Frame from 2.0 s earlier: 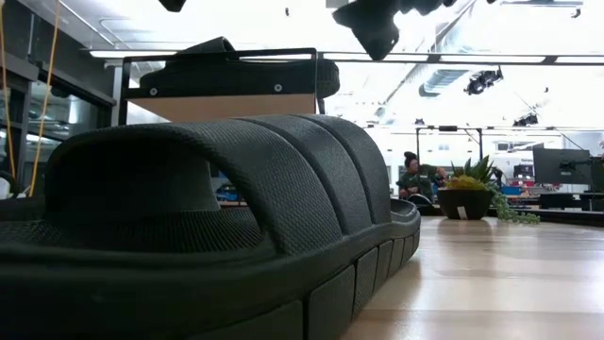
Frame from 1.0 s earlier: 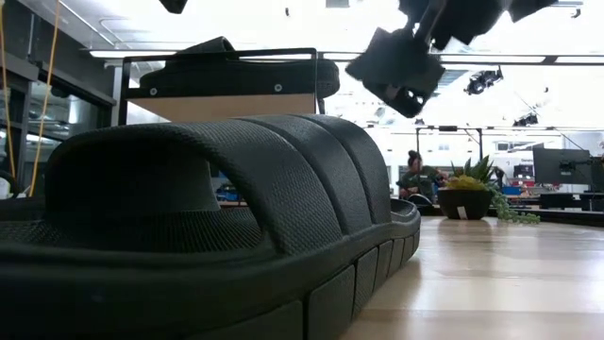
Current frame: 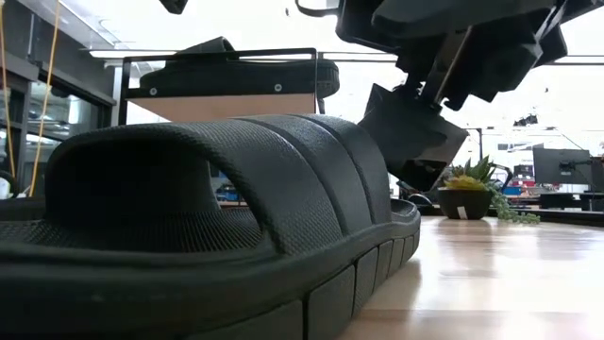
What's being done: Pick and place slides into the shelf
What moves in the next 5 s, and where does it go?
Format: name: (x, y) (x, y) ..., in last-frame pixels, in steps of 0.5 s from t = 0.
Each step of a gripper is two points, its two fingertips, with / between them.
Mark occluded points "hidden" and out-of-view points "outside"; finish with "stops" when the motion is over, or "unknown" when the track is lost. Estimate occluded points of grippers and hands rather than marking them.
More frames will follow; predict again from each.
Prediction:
black slide sandal: (198, 236) (198, 236) (199, 236) (204, 236) (211, 235) (200, 230) (194, 163) (171, 71) hidden (477, 170) (473, 171)
robot's left gripper: outside outside outside outside outside outside outside (228, 4)/outside outside outside outside
robot's right gripper: (380, 33)/(345, 147) (353, 29)/(323, 148) (347, 24)/(318, 140) (353, 89)/(342, 127) (354, 138)/(354, 139) (330, 136)/(330, 136) (310, 62)/(310, 62) outside outside outside outside

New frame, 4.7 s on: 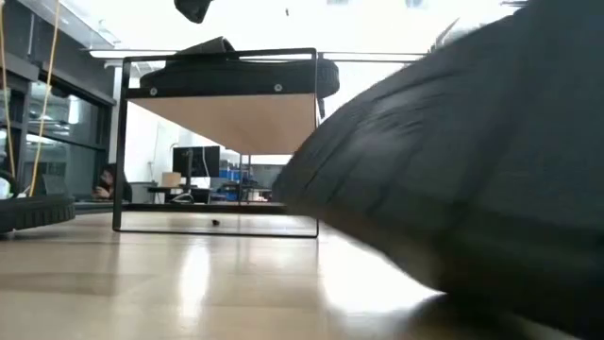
black slide sandal: (477, 170) (471, 172) (466, 174) (462, 175) (462, 175) (481, 181) (477, 173) (498, 180) (519, 187) (519, 187) (491, 192)
robot's left gripper: outside (232, 1)/outside outside stops
robot's right gripper: outside outside outside outside outside (478, 150)/(478, 150) (443, 98)/(443, 98) (408, 59)/(408, 59) (478, 43)/(461, 53) (447, 145)/(415, 129) (450, 214)/(425, 173)

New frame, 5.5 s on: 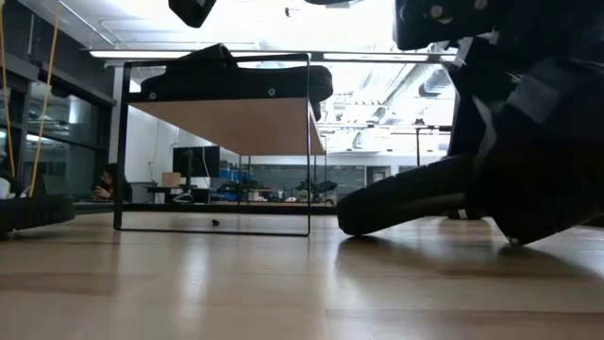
black slide sandal: (495, 185) (495, 183) (483, 109) (470, 36) (443, 89) (414, 175) (415, 192) stops
robot's left gripper: outside outside outside (242, 5)/outside outside outside outside outside stops
robot's right gripper: (467, 196)/(452, 165) (460, 180)/(457, 170) (441, 66)/(440, 65) outside outside outside (475, 3)/(475, 3) outside outside outside (543, 54)/(543, 54)

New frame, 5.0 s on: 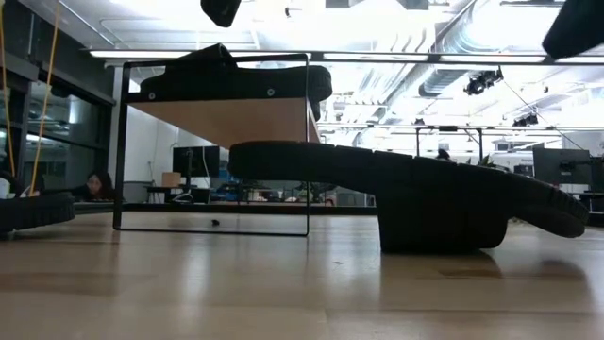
black slide sandal: (412, 193) (412, 193) (412, 193) (412, 193) (412, 193) (412, 193) (412, 193) (411, 190) (404, 188) (397, 179) (398, 170)
robot's right gripper: (543, 54)/(543, 54) (537, 91)/(537, 91) (579, 81)/(578, 81) (569, 140)/(569, 140) (567, 175)/(567, 175) (549, 191)/(525, 166) (545, 218)/(499, 157) (539, 243)/(510, 183) (510, 235)/(490, 181) (495, 214)/(490, 192) (505, 183)/(502, 167)

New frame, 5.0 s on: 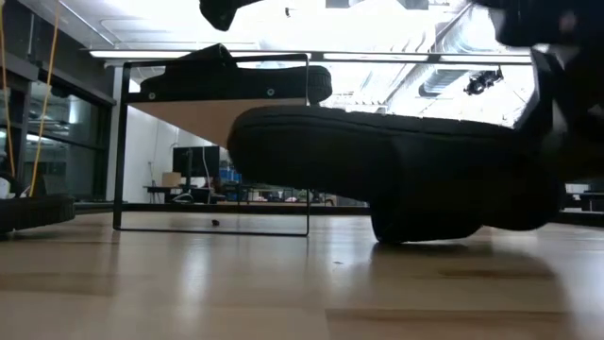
black slide sandal: (398, 170) (382, 71) (411, 0) (415, 0) (397, 0) (378, 0) (363, 0) (359, 0) (356, 0) (336, 8) (290, 26)
robot's left gripper: outside outside (270, 2)/outside outside outside outside outside outside outside outside (254, 30)/(256, 25)
robot's right gripper: (505, 183)/(502, 167) (487, 58)/(486, 55) outside outside outside outside outside outside outside outside (389, 12)/(393, 8)

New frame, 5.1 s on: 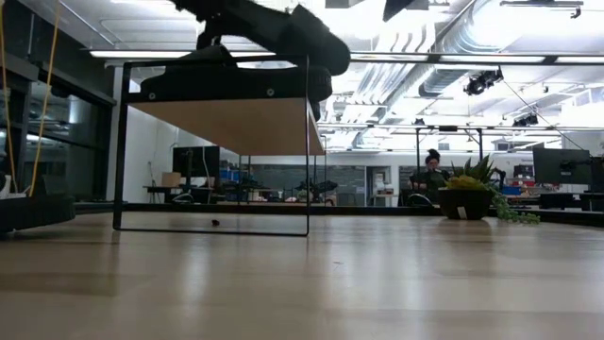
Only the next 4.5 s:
black slide sandal: (281, 30) (278, 30) (281, 56) (281, 87) (282, 107) (277, 120) (279, 124) (278, 125) stops
robot's left gripper: (254, 33)/(255, 28) (250, 34)/(251, 28) (249, 51)/(251, 46) (252, 76)/(254, 71) (261, 93)/(263, 89) (250, 110)/(252, 106) (250, 124)/(252, 119) (250, 132)/(255, 123) (246, 135)/(255, 116) (231, 140)/(243, 116)
robot's right gripper: (385, 21)/(389, 15) (328, 8)/(333, 13) outside outside outside outside outside outside stops

